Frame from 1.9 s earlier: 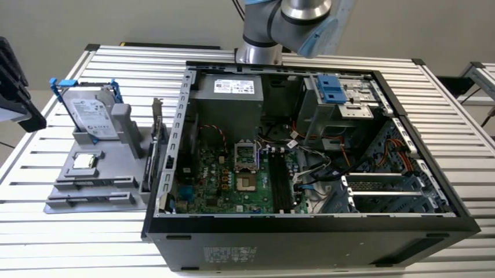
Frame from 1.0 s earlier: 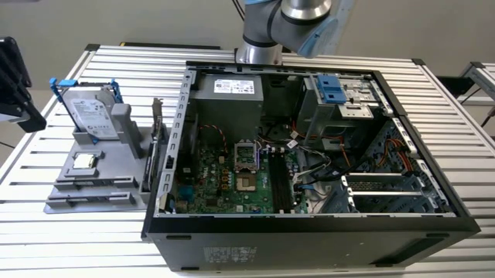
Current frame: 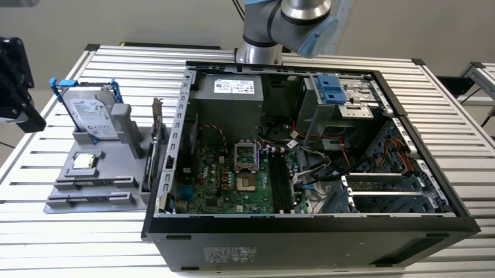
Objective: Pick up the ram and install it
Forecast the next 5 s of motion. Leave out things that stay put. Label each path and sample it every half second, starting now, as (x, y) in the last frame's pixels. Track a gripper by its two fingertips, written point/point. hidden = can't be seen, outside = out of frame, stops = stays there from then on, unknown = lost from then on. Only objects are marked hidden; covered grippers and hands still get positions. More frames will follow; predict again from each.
gripper: (38, 128)/(38, 128) (37, 128)/(37, 128) (35, 128)/(35, 128) (34, 128)/(34, 128) (13, 147)/(41, 98) (13, 148)/(41, 98) (13, 148)/(41, 98) (13, 148)/(41, 99) (15, 148)/(42, 99) stops

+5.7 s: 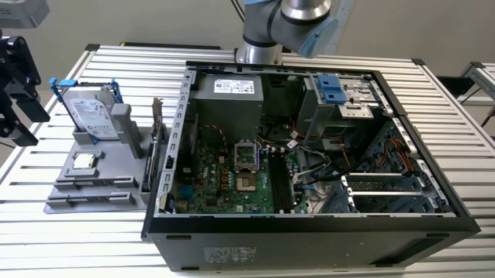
gripper: (18, 152)/(43, 102) (18, 152)/(43, 103) (21, 155)/(45, 106) (24, 158)/(47, 109) (26, 161)/(49, 112) (28, 163)/(51, 115) (30, 166)/(53, 117) (32, 168)/(54, 120) (34, 170)/(56, 122) (36, 172)/(57, 124) (38, 174)/(58, 126)

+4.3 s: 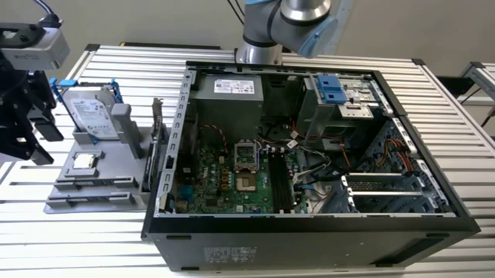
gripper: (35, 171)/(56, 123) (37, 173)/(58, 125) (39, 175)/(59, 127) (41, 177)/(60, 129) (42, 179)/(62, 131) (44, 180)/(63, 133) (46, 182)/(64, 135) (47, 184)/(66, 137) (49, 186)/(67, 139) (50, 188)/(68, 141) (52, 189)/(69, 143)

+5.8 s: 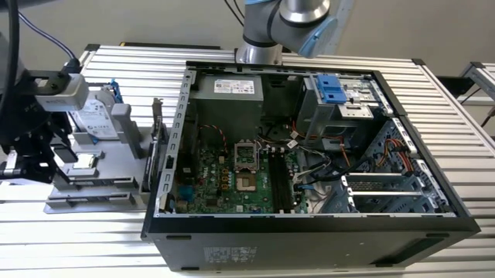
gripper: (54, 192)/(71, 146) (56, 194)/(72, 148) (57, 195)/(73, 150) (58, 197)/(74, 152) (60, 199)/(75, 153) (61, 200)/(76, 155) (62, 201)/(77, 156) (63, 202)/(78, 158) stops

